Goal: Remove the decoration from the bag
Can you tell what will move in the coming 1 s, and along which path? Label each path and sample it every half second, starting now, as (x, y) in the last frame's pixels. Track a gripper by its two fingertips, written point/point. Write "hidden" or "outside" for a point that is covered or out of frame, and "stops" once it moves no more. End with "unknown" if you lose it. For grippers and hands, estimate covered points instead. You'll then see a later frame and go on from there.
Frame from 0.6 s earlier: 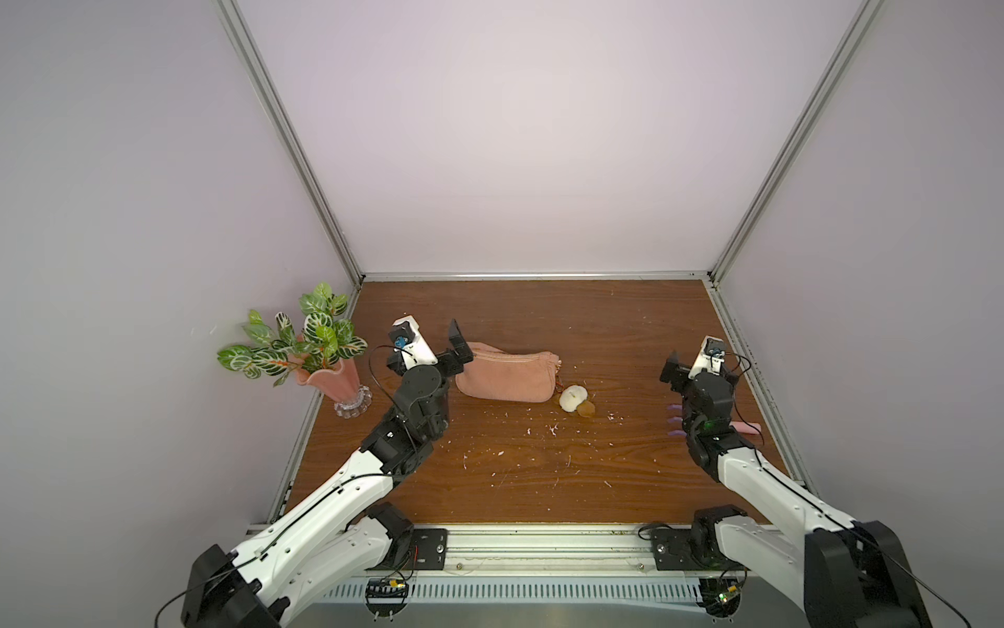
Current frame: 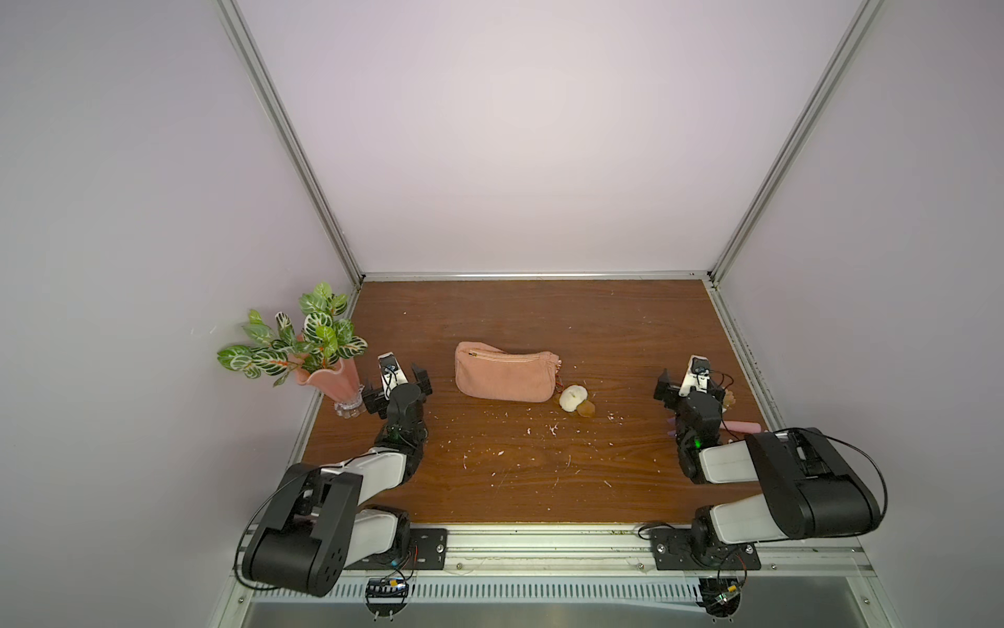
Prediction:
left gripper: (369, 378)/(417, 366) (378, 368)/(423, 360) (386, 360)/(428, 356)

